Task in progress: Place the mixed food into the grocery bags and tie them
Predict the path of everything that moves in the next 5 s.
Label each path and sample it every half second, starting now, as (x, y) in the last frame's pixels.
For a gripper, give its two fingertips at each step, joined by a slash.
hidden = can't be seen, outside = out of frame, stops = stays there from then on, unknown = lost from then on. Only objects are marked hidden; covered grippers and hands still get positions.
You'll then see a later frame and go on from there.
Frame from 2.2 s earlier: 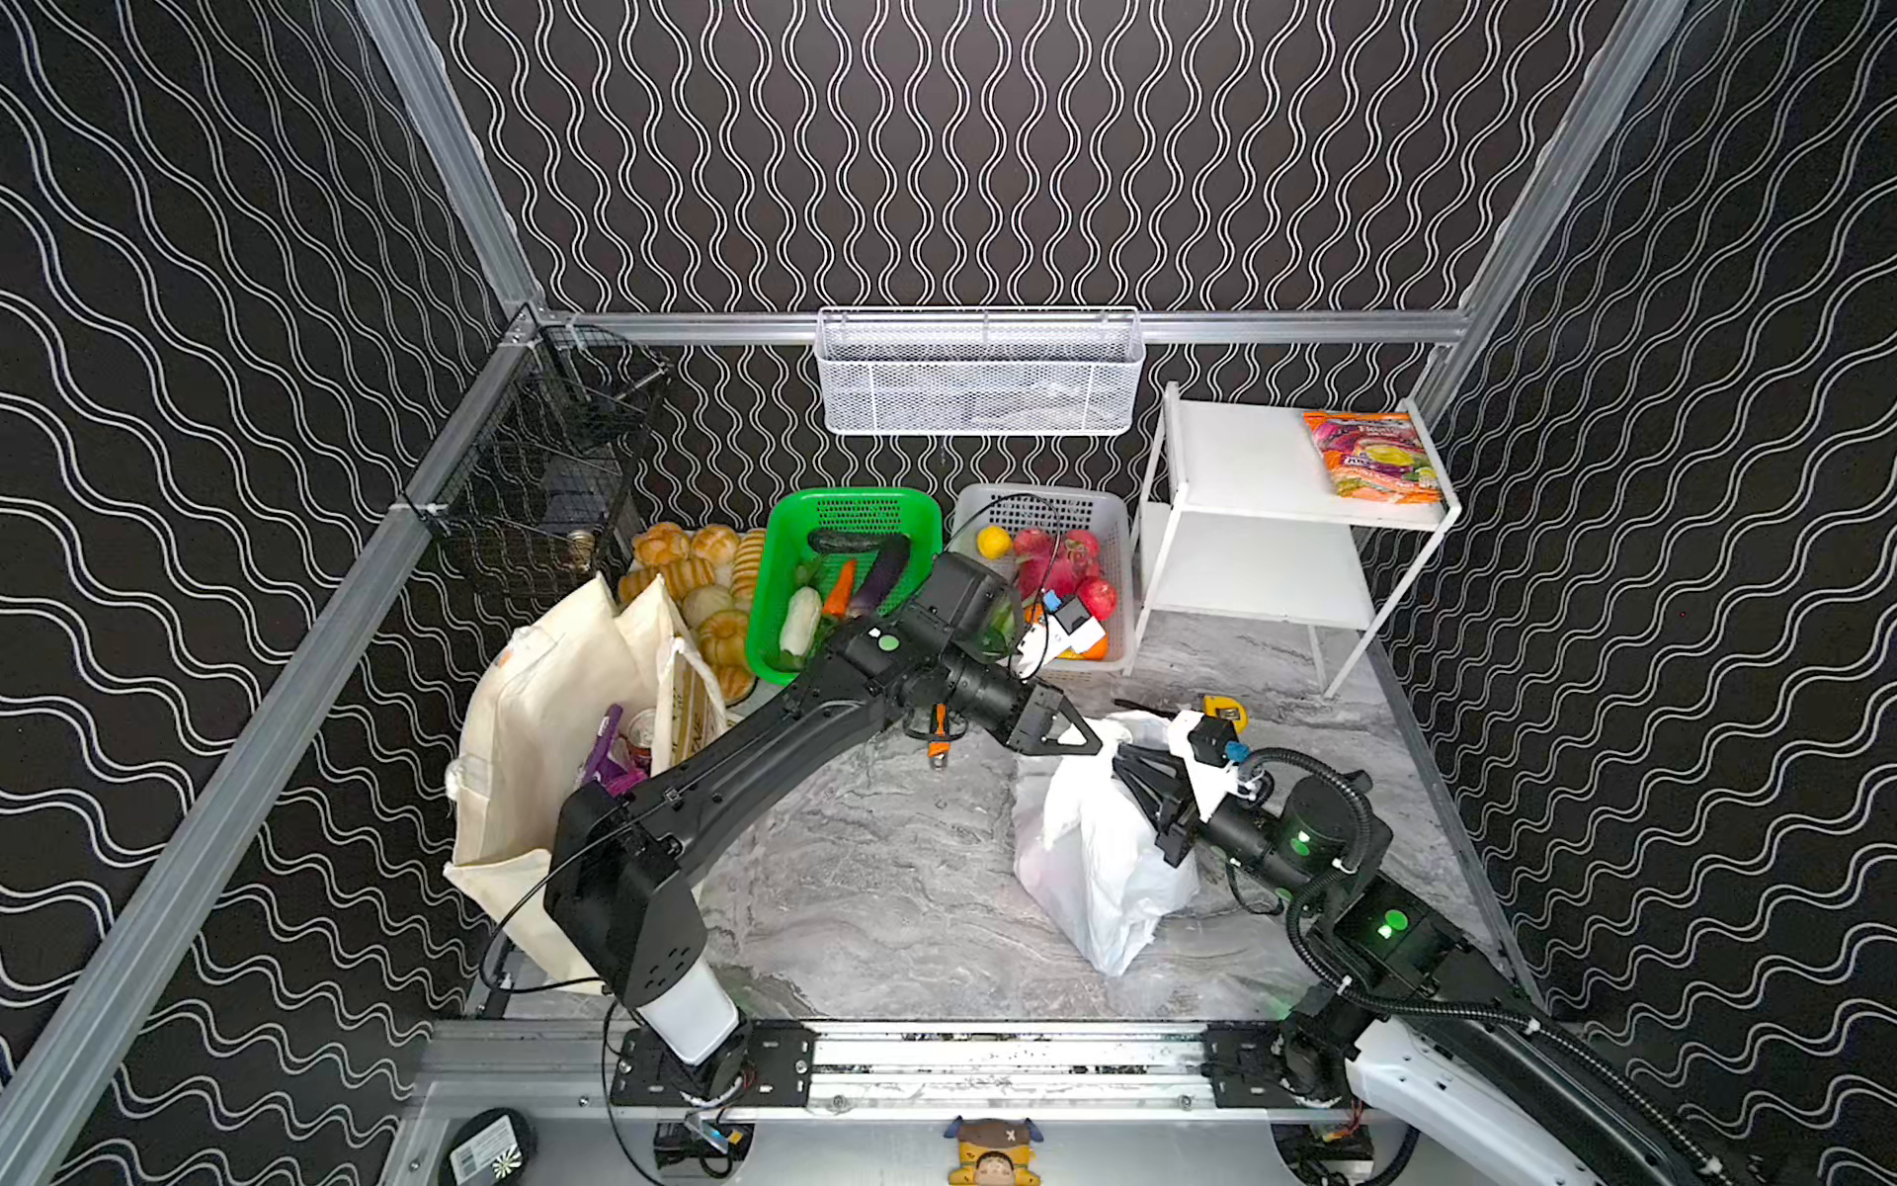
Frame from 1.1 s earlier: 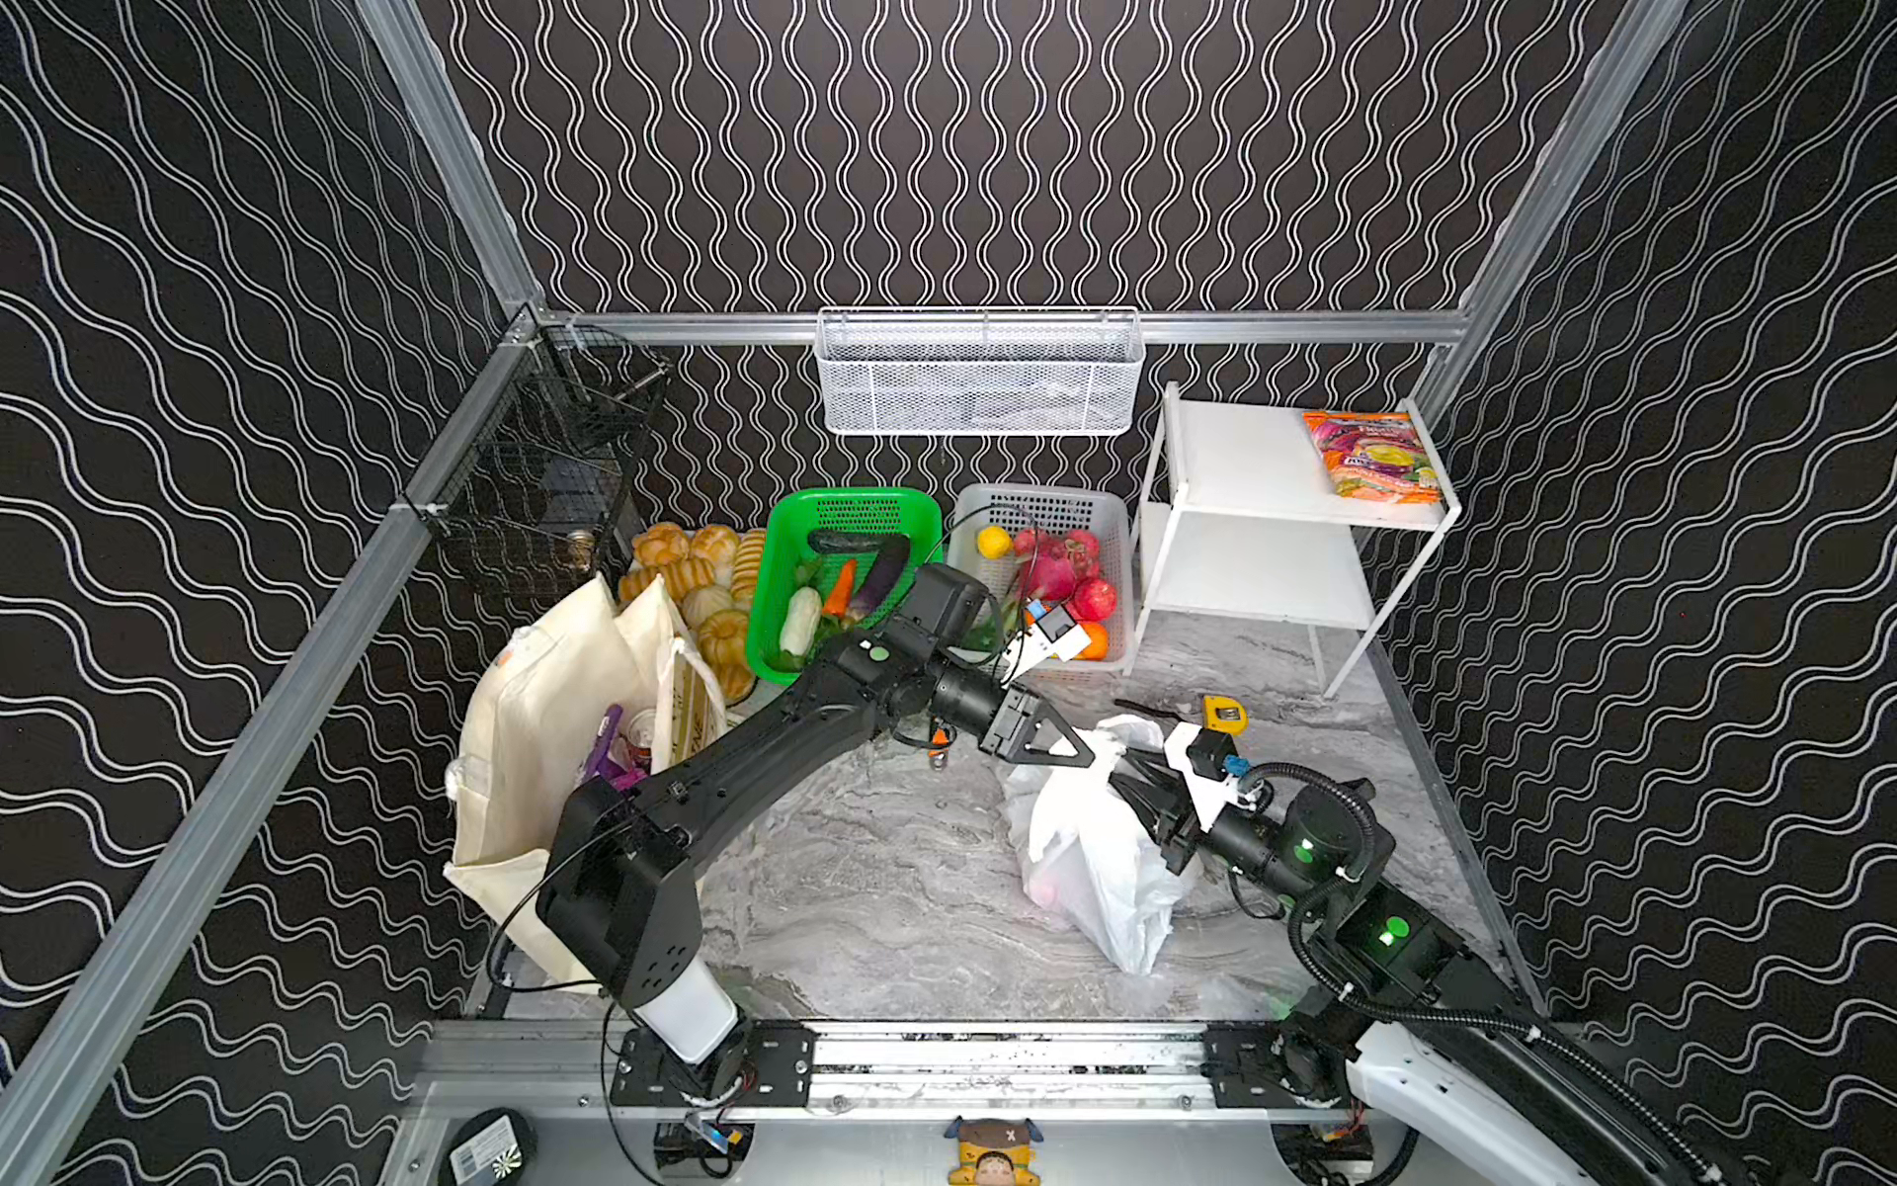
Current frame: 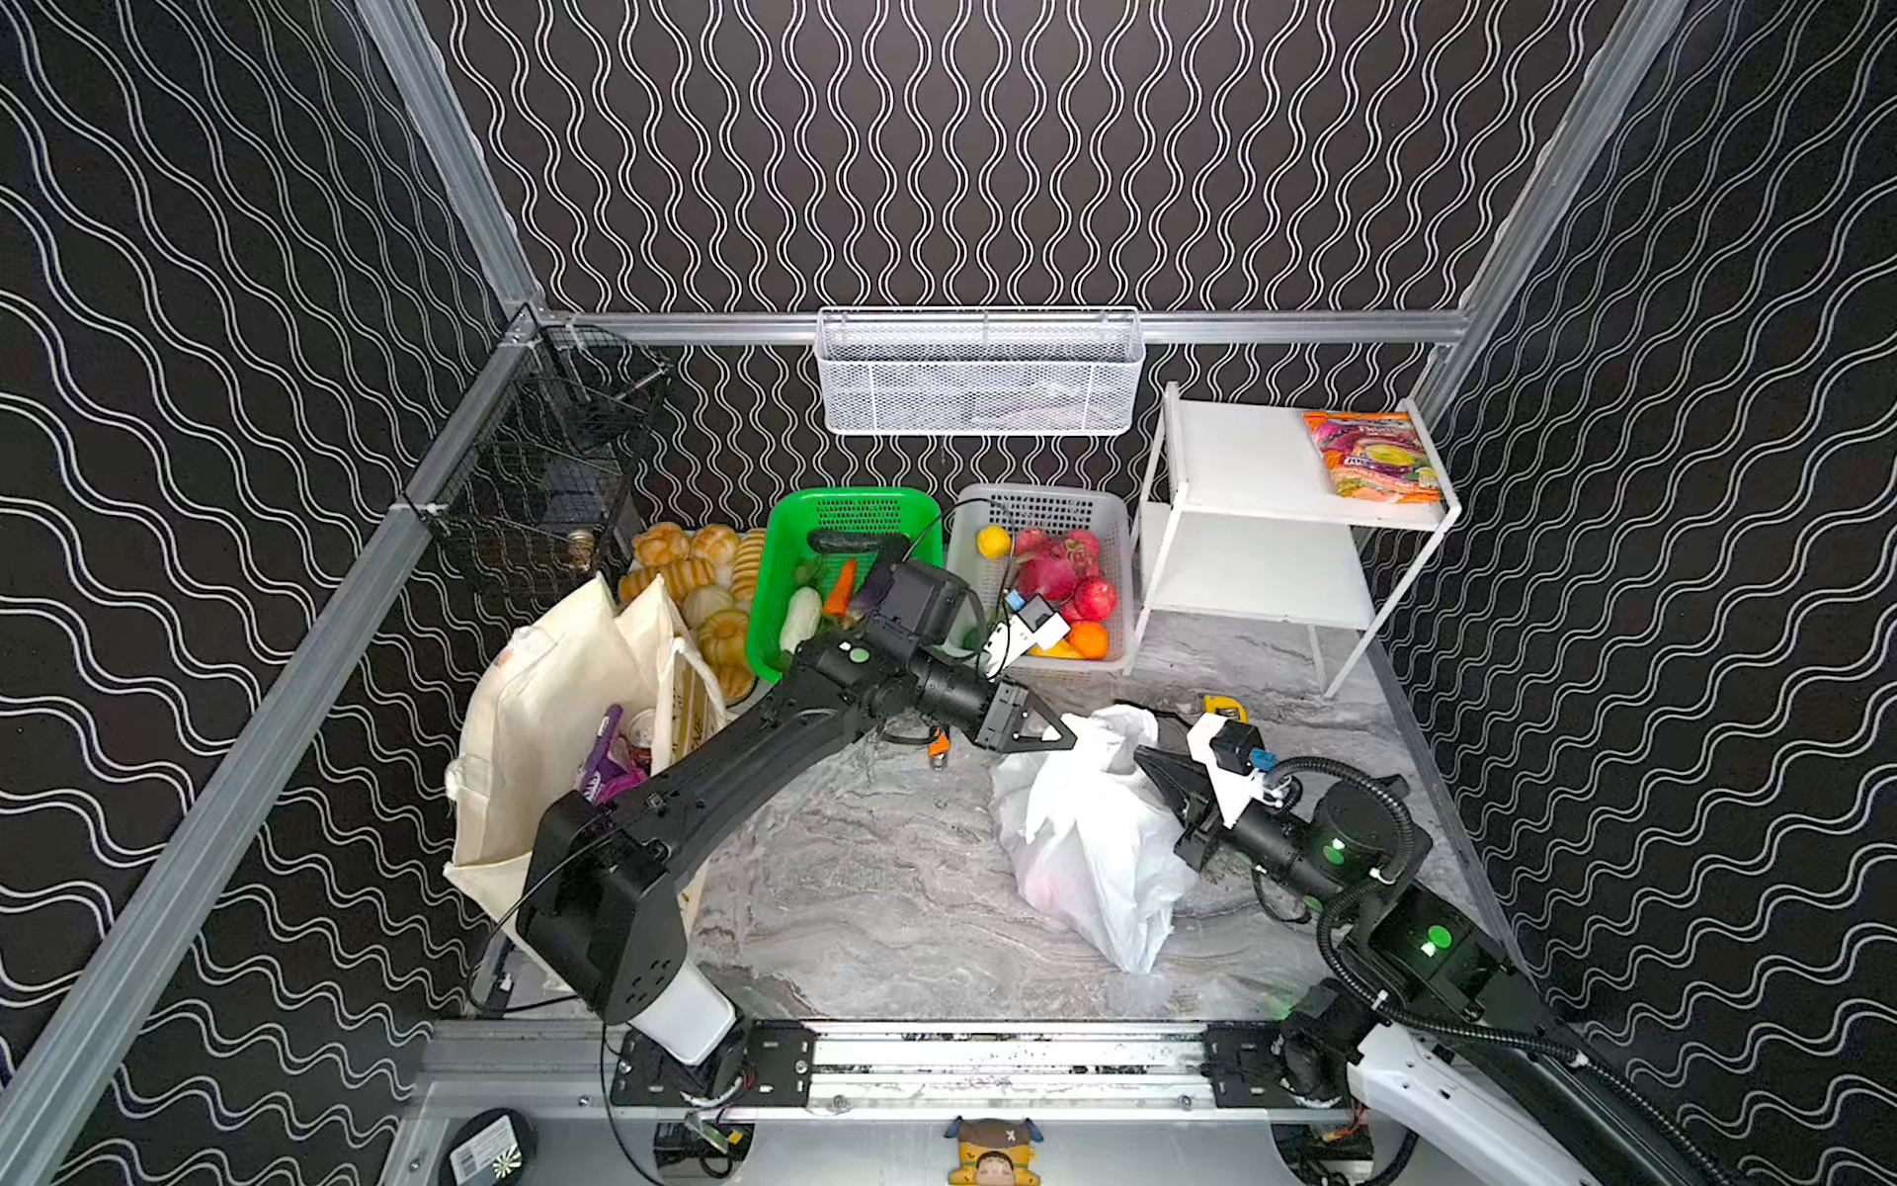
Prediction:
robot's left gripper: (1073, 741)/(1073, 742) (1076, 751)/(1076, 751) (1082, 751)/(1082, 751) (1089, 744)/(1089, 744) (1091, 740)/(1091, 740) (1093, 737)/(1093, 737) (1091, 729)/(1091, 729) (1062, 729)/(1076, 735) (1089, 760)/(1110, 786) (1023, 726)/(1025, 727) (1023, 744)/(1024, 744)
robot's right gripper: (1137, 754)/(1138, 754) (1110, 766)/(1122, 752) (1104, 767)/(1122, 745) (1111, 758)/(1115, 749) (1123, 754)/(1135, 733) (1111, 748)/(1120, 730) (1117, 741)/(1117, 741) (1145, 733)/(1145, 732) (1150, 720)/(1150, 719) (1167, 731)/(1167, 730) (1136, 757)/(1149, 742)

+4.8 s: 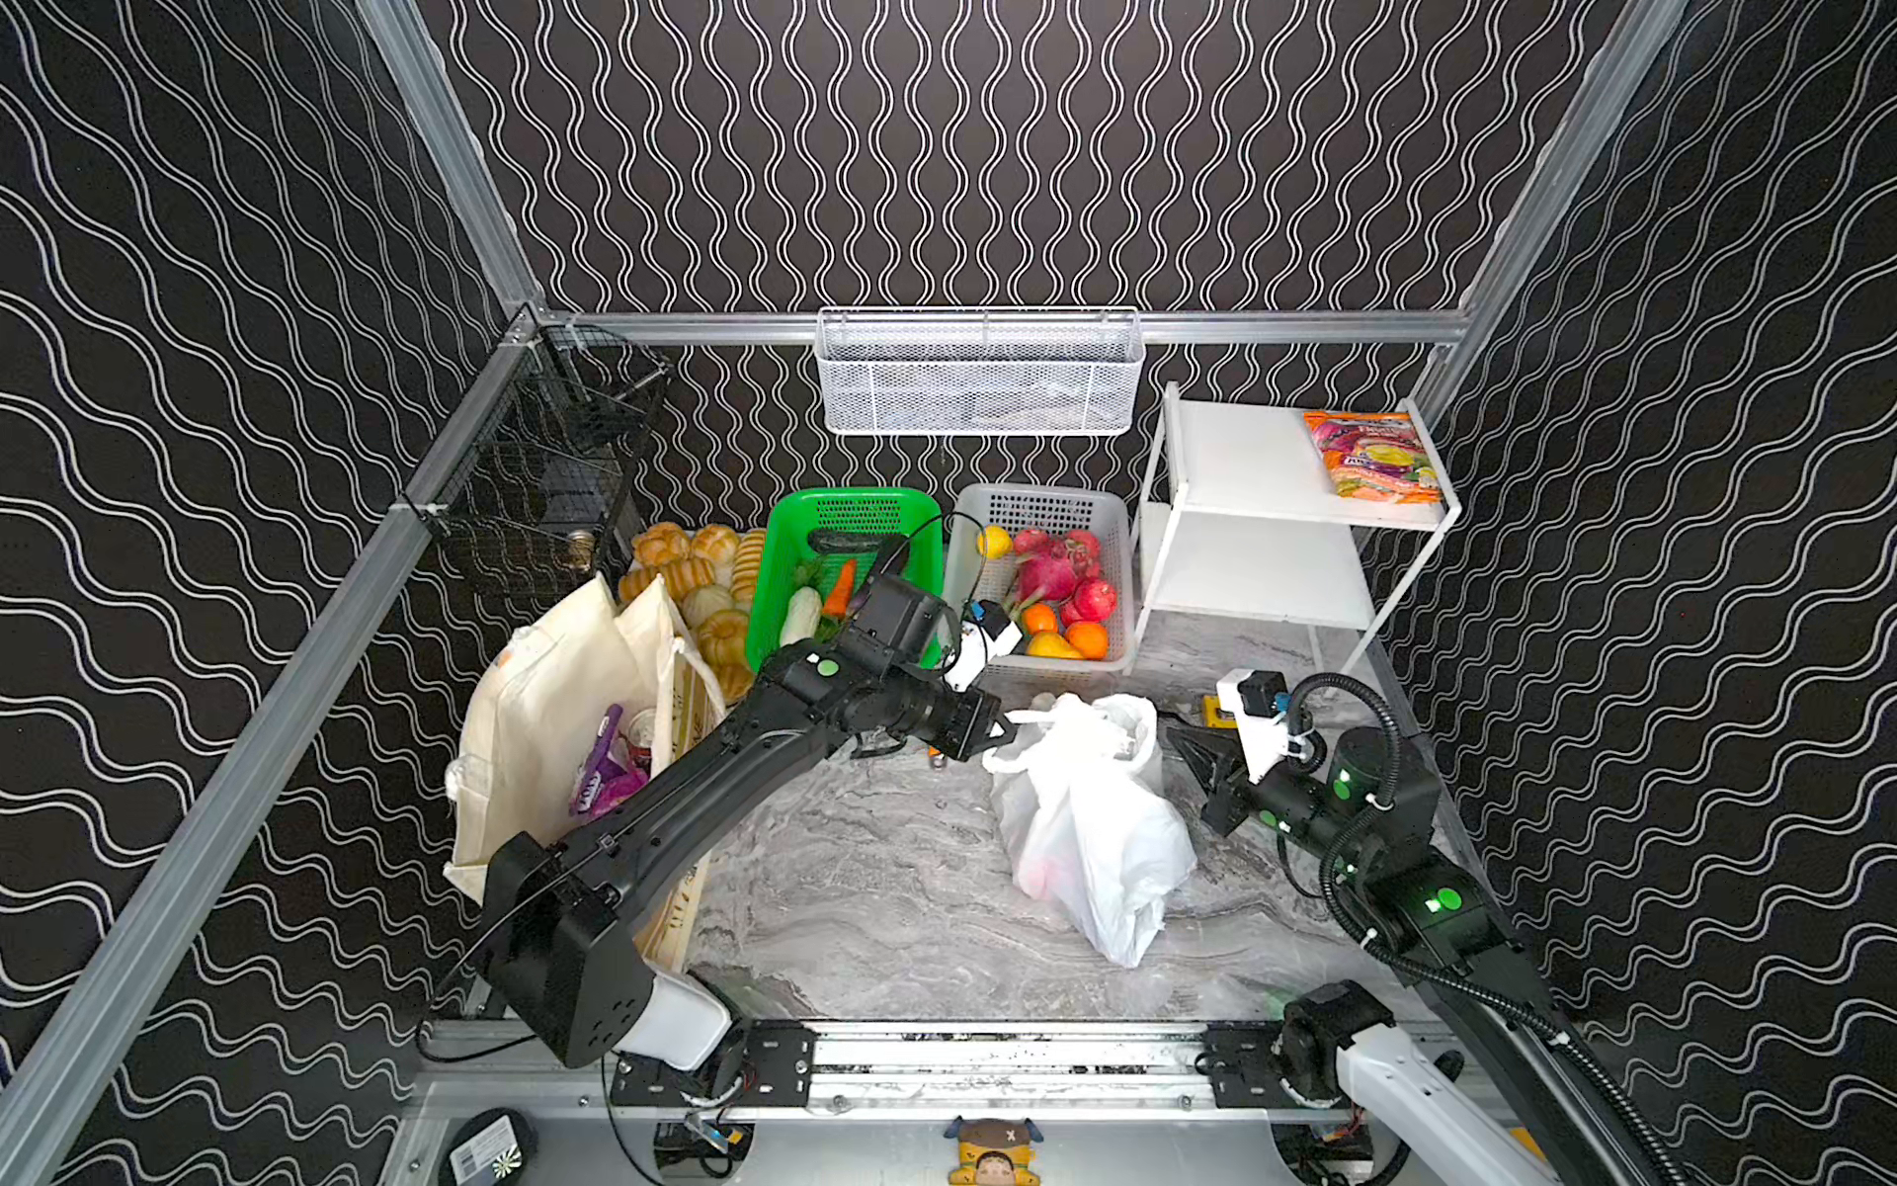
robot's left gripper: (1015, 736)/(1015, 736) (1026, 747)/(1027, 747) (1003, 734)/(1004, 735) (990, 740)/(991, 740) (995, 744)/(996, 744) (992, 743)/(992, 743) (972, 731)/(973, 731) (978, 735)/(979, 735) (981, 734)/(982, 734) (973, 726)/(974, 727) (970, 723)/(994, 733)
robot's right gripper: (1168, 730)/(1170, 729) (1118, 766)/(1134, 742) (1150, 739)/(1150, 738) (1132, 754)/(1143, 738) (1089, 772)/(1098, 749) (1090, 750)/(1090, 750) (1130, 740)/(1130, 739) (1075, 772)/(1081, 759) (1060, 781)/(1067, 761) (1087, 750)/(1088, 750) (1101, 765)/(1102, 764)

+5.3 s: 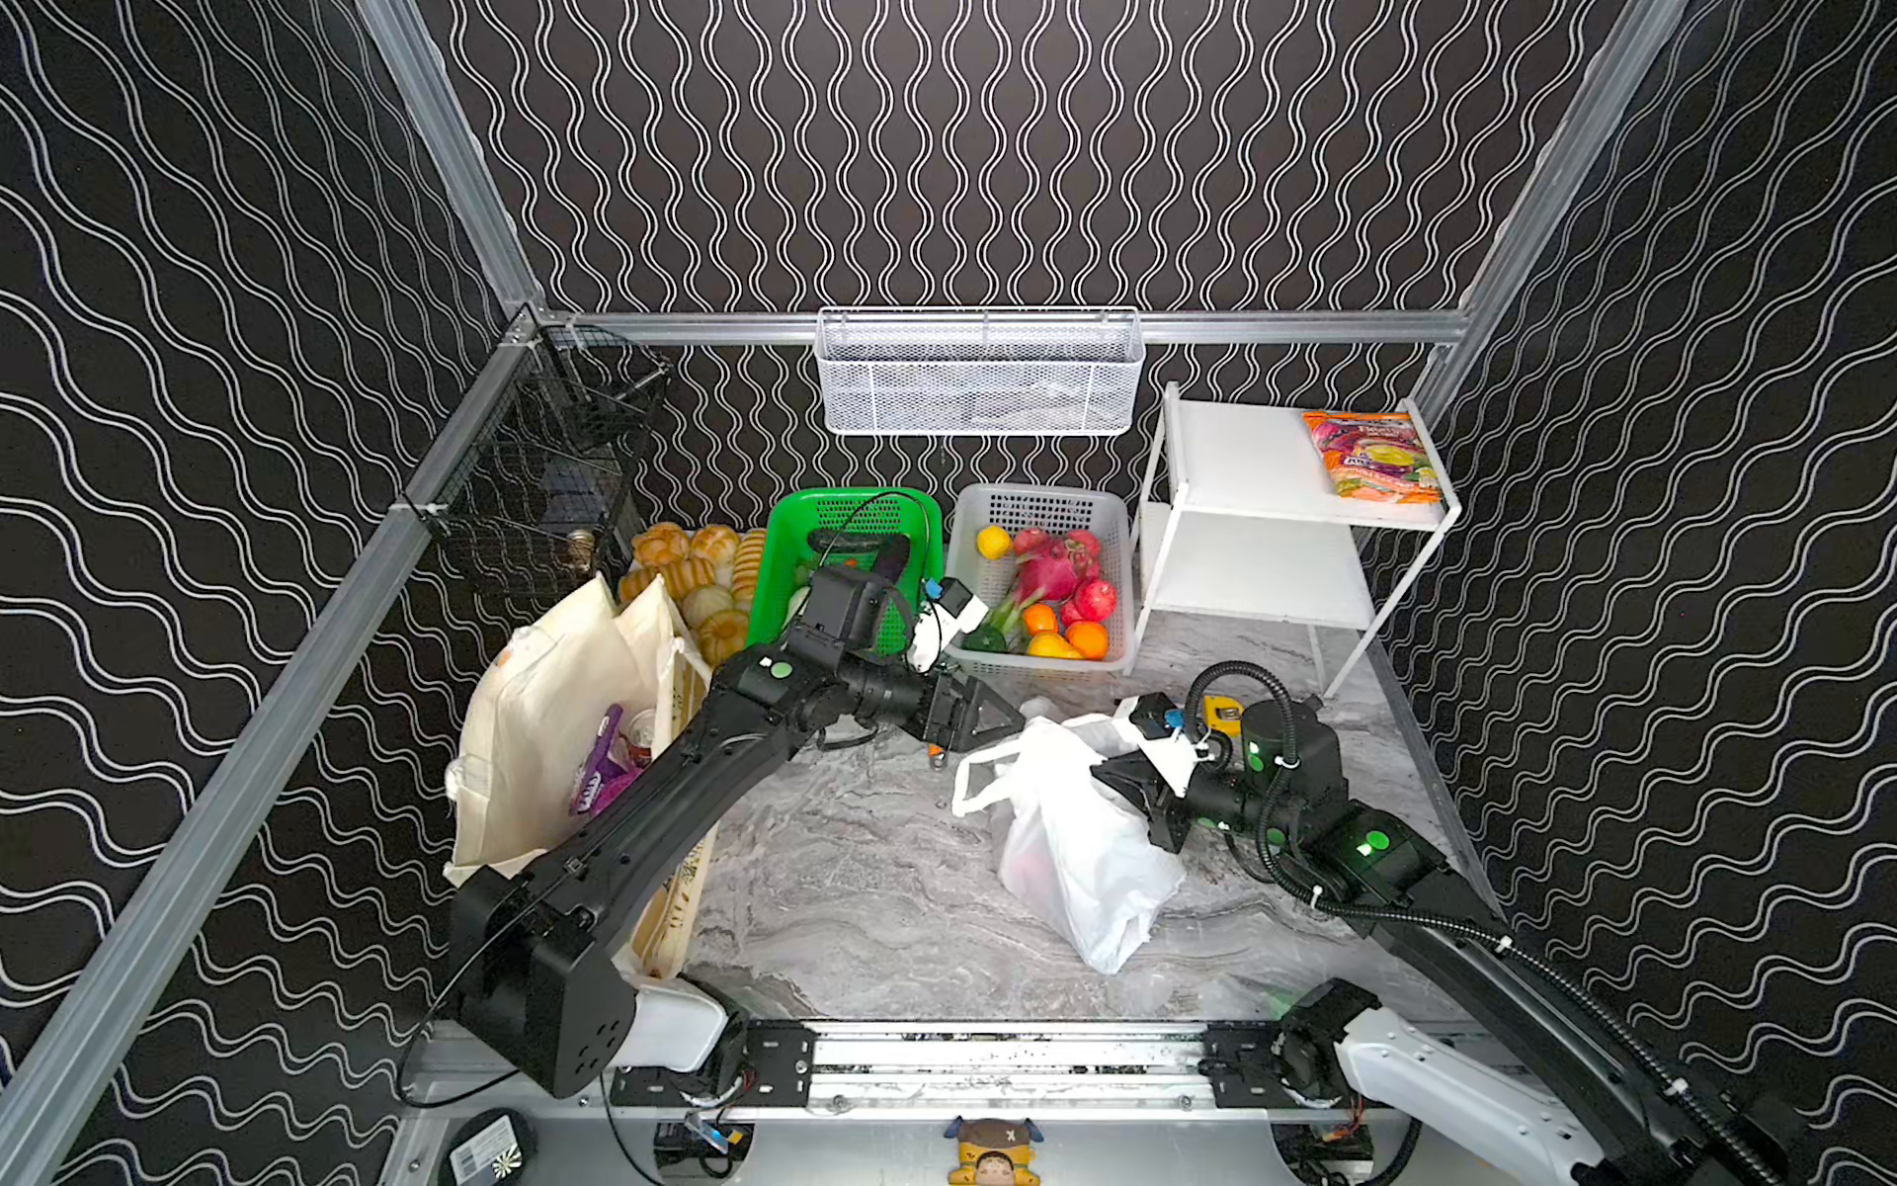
white plastic bag: (1088, 830) (1084, 831) (1080, 839) (1084, 839) (1090, 834) (1093, 832) (1096, 831) (1096, 813) (1068, 792) (1057, 795) (1051, 809)
robot's left gripper: (982, 706)/(1023, 726) (1033, 739)/(1063, 754) (1050, 759)/(1052, 760) (1072, 755)/(1074, 755) (1072, 753)/(1074, 754) (1075, 755)/(1076, 756) (1019, 762)/(1050, 791) (981, 758)/(983, 759) (919, 751)/(920, 751) (885, 768)/(886, 768) (854, 746)/(894, 749)
robot's right gripper: (1090, 765)/(1091, 764) (1089, 761)/(1090, 760) (1090, 789)/(1098, 774) (1080, 807)/(1086, 792) (1121, 767)/(1141, 736) (1096, 753)/(1096, 751) (1111, 747)/(1111, 747) (1162, 711)/(1162, 711) (1224, 713)/(1224, 713) (1225, 723)/(1226, 723) (1202, 744)/(1229, 742)

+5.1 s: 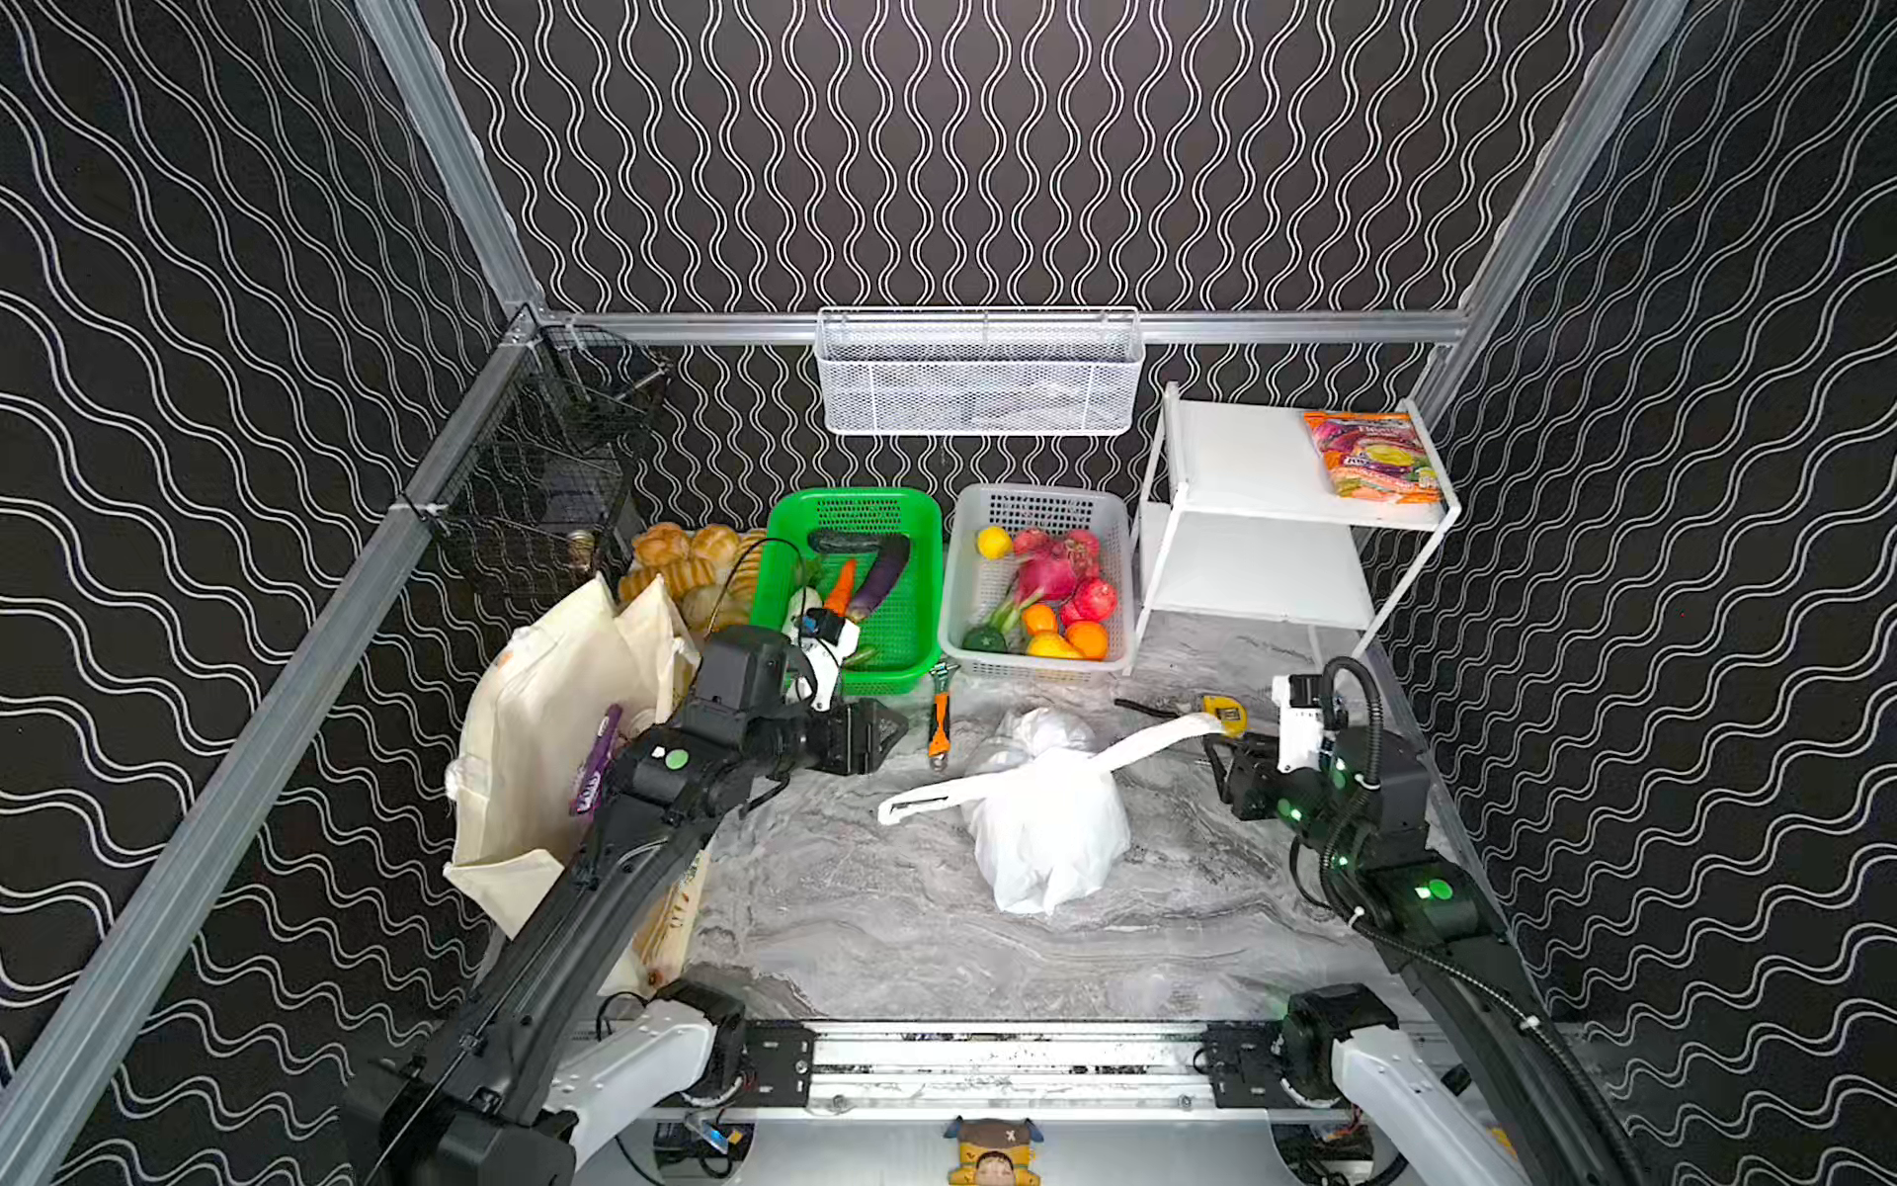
white plastic bag: (1049, 812) (1050, 814) (1053, 824) (1038, 802) (887, 649) (564, 612) (548, 710) (618, 746) stops
robot's left gripper: (864, 721)/(907, 727) (978, 728)/(1042, 757) (1011, 742)/(1083, 765) (1059, 786)/(1060, 786) (887, 588)/(890, 590) (559, 562)/(563, 563) (587, 692)/(591, 692) (632, 752)/(635, 752) (578, 751)/(641, 713) (605, 764)/(652, 729) (674, 624)/(725, 607)
robot's right gripper: (1205, 736)/(1241, 733) (1216, 732)/(1263, 736) (1203, 742)/(1249, 746) (1195, 762)/(1241, 765) (1214, 739)/(1260, 738) (1208, 720)/(1252, 715) (1190, 716)/(1232, 712) (1181, 705)/(1220, 702) (1182, 712)/(1222, 709) (1185, 712)/(1226, 709) (1205, 700)/(1252, 697)

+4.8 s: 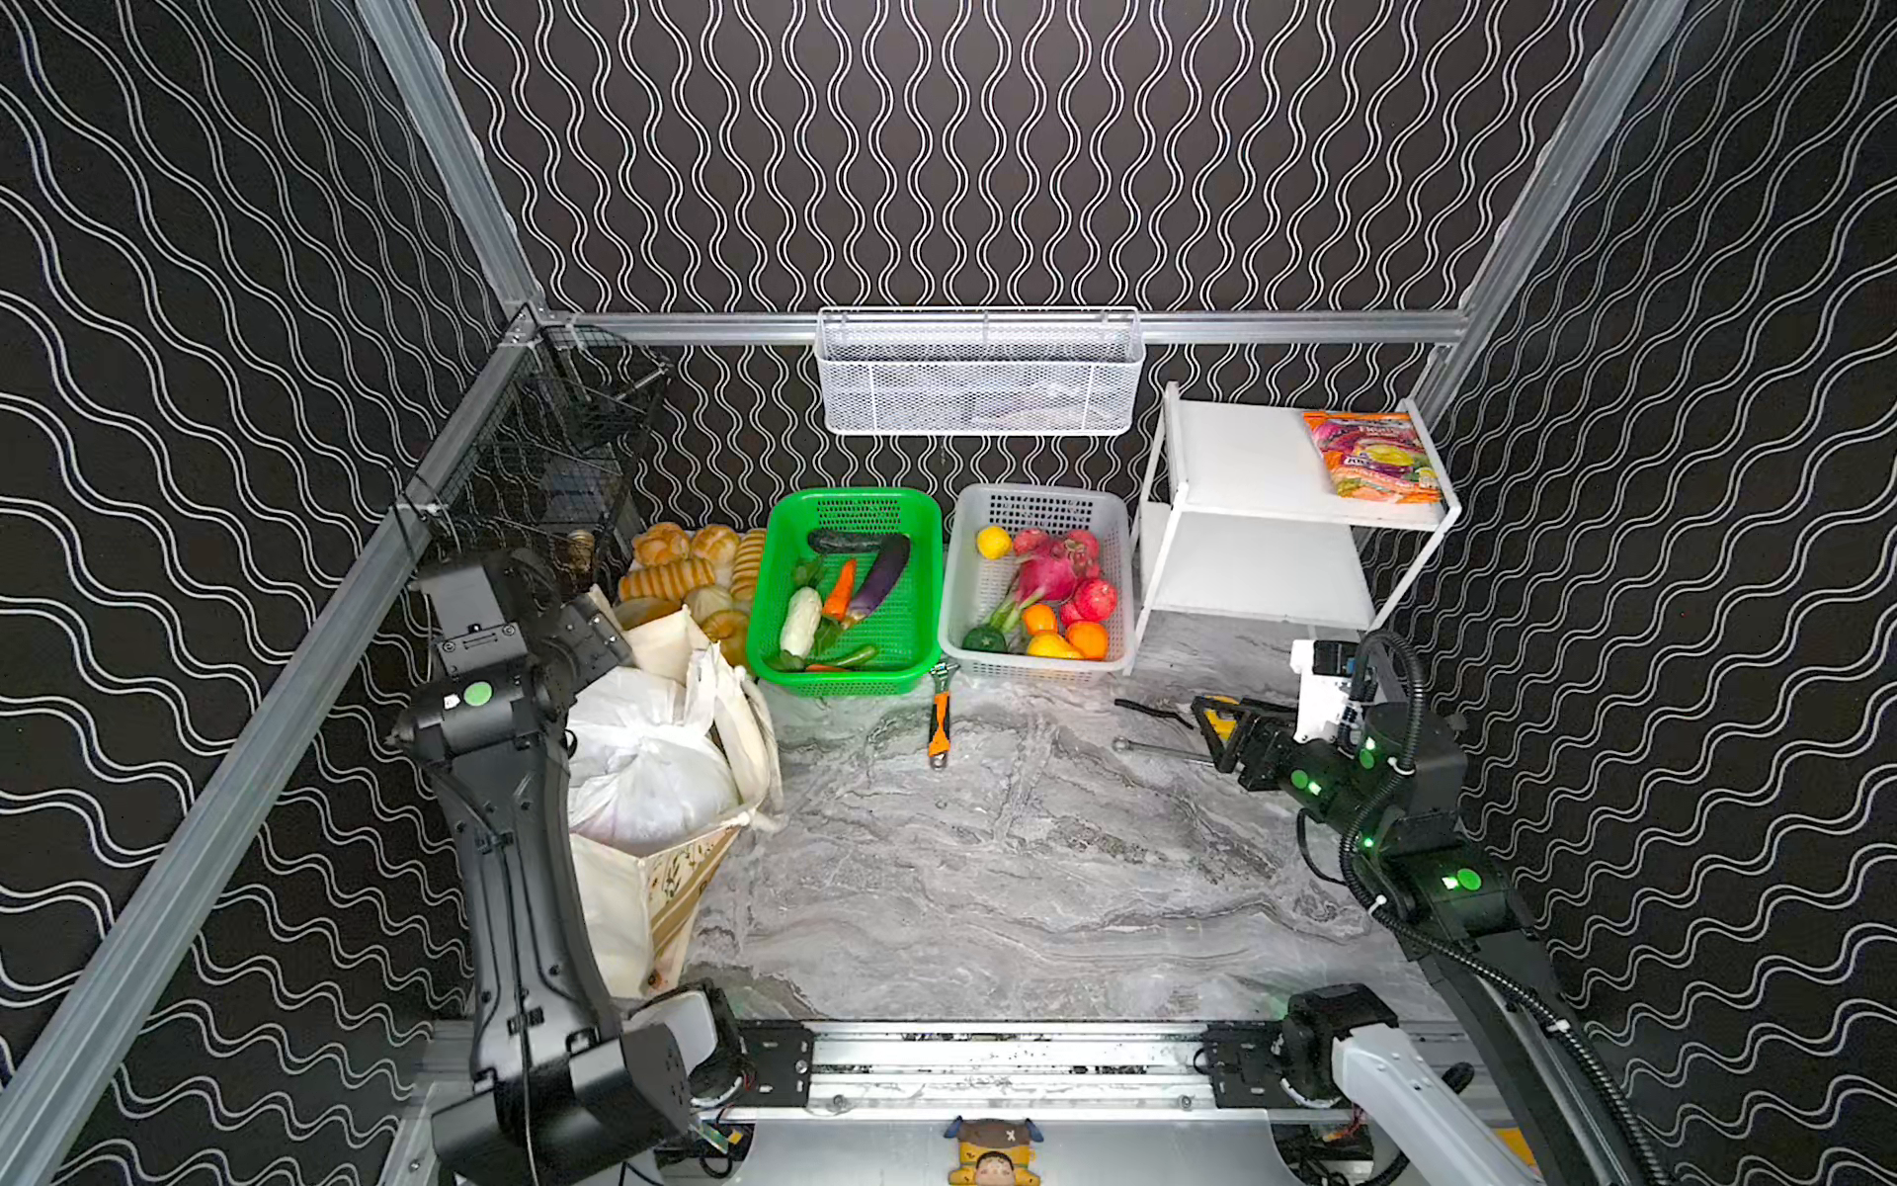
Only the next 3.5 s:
white plastic bag: (634, 753) (608, 747) (533, 759) (587, 753) stops
cream canvas tote bag: (613, 789) (596, 786) (557, 786) (572, 786) stops
robot's left gripper: (535, 676)/(602, 632) (923, 775)/(962, 790) (695, 769)/(734, 752) (799, 714)/(854, 716) (775, 718)/(848, 734) (727, 734)/(800, 740) (735, 714)/(806, 720) (723, 709)/(794, 709)
robot's right gripper: (1196, 703)/(1240, 700) (1204, 697)/(1249, 697) (1207, 704)/(1254, 708) (1258, 710)/(1324, 727) (1238, 724)/(1301, 733) (1235, 703)/(1307, 710) (1247, 694)/(1323, 709) (1247, 699)/(1323, 715)

